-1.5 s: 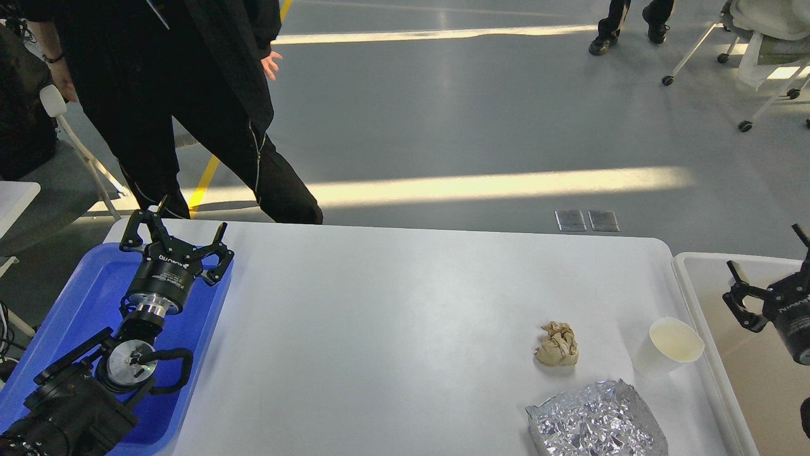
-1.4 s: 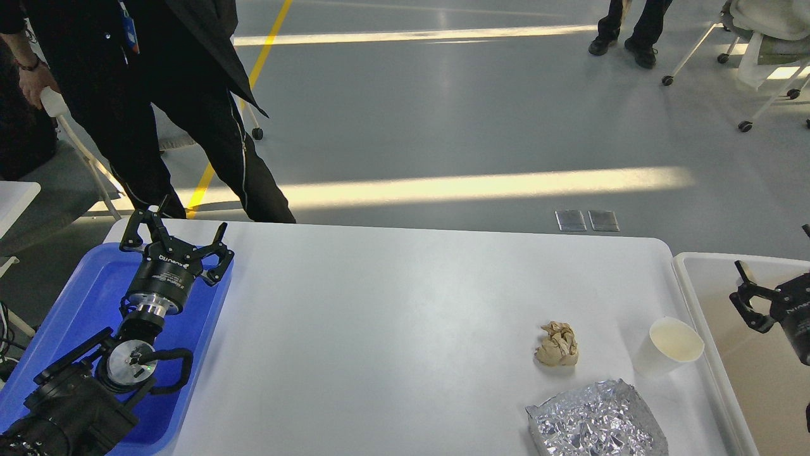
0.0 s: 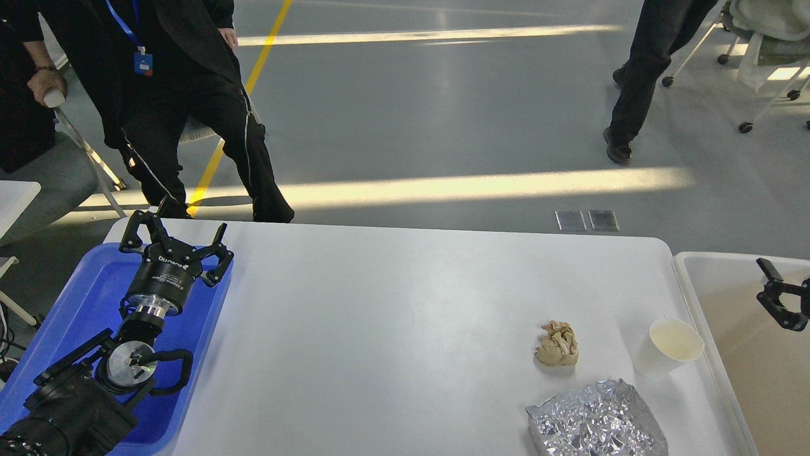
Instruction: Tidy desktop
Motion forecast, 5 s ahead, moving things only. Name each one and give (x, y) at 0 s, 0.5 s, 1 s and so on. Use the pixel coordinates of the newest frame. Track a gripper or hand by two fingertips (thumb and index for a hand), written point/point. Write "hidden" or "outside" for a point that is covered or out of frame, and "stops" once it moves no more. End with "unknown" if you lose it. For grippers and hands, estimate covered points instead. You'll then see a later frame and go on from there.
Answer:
white paper cup: (668, 347) (668, 347) (668, 347) (668, 347) (668, 347) (668, 347) (667, 347) (666, 346) (691, 305) (729, 258) (762, 236)
hand on the left: (65, 92)/(42, 104) (66, 95)/(41, 108) (71, 102)/(46, 114) (93, 127)/(72, 134) (71, 133)/(46, 142) (140, 124)/(142, 139) (135, 117)/(133, 126) (134, 110)/(130, 120) stops
hand on the right: (228, 42)/(235, 49) outside outside (264, 53)/(269, 60) (271, 70)/(275, 77) (272, 104)/(278, 109) (250, 110)/(255, 116) (257, 98)/(263, 103) (278, 20)/(284, 28) (247, 53)/(251, 64) (233, 110)/(240, 122)
robot's right gripper: outside/(773, 256) (754, 205)/(735, 255) (730, 247)/(753, 288) (708, 292)/(752, 317) (673, 318)/(719, 332) (667, 334)/(704, 341) (682, 334)/(682, 334) (680, 333)/(680, 333) (708, 288)/(708, 288) (747, 238)/(747, 238) (786, 215)/(786, 215)

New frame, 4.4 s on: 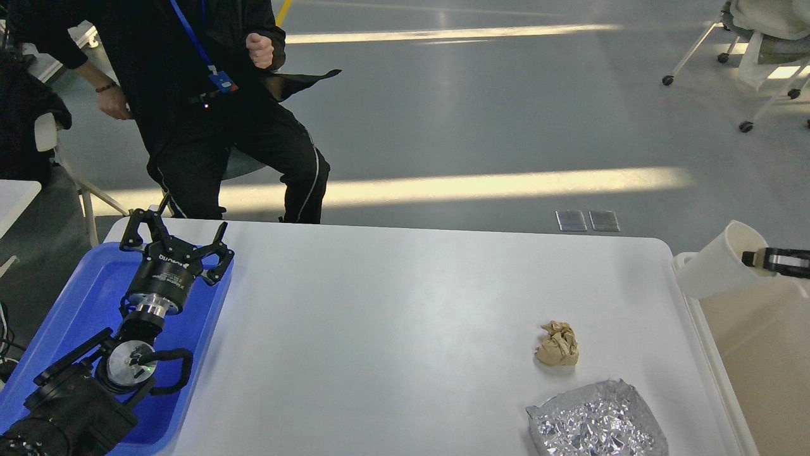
white paper cup: (724, 261) (758, 239) (778, 226) (791, 220) hidden hidden hidden (787, 358) hidden hidden hidden
hand on the right: (249, 44)/(253, 56) (235, 102)/(242, 113) (229, 119)/(237, 132) (227, 117)/(236, 130) stops
robot's right gripper: (742, 241)/(742, 241) (781, 217)/(781, 217) (805, 212)/(805, 212) outside outside outside outside outside outside outside outside

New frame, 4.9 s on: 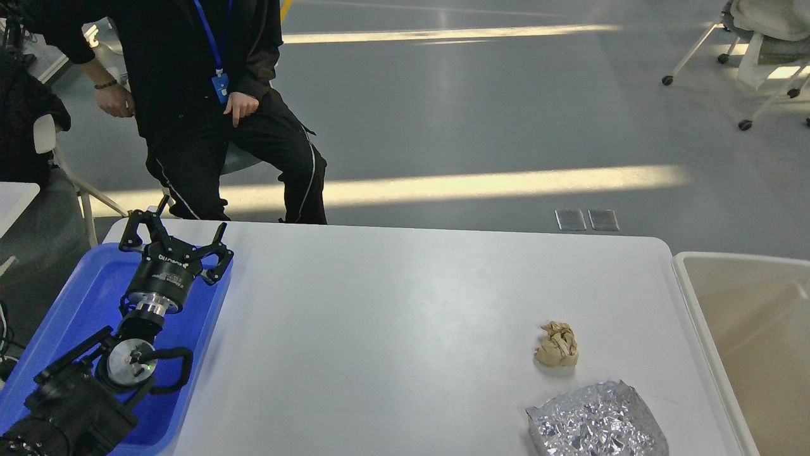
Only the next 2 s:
robot's right gripper: outside outside (759, 160)/(710, 202) (730, 202)/(687, 239) (735, 202)/(688, 236)

